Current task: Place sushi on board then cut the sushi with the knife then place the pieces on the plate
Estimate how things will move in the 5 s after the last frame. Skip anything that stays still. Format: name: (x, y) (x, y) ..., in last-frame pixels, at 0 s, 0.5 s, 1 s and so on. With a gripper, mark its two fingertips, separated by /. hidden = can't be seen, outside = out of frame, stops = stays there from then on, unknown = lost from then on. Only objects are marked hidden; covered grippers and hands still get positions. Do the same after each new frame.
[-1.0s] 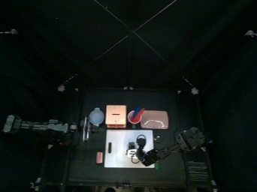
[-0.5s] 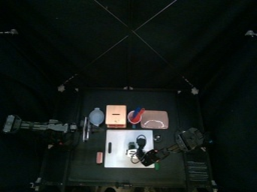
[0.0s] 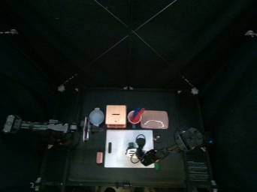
right gripper: (126, 151)/(135, 148) (129, 150)/(136, 147) (130, 145)/(136, 141) (131, 140)/(136, 135) (133, 134)/(137, 128) (139, 127)/(141, 120) (142, 121)/(143, 114) (143, 116)/(144, 109) (145, 111)/(144, 105) (144, 110)/(142, 105) (143, 109)/(139, 106)

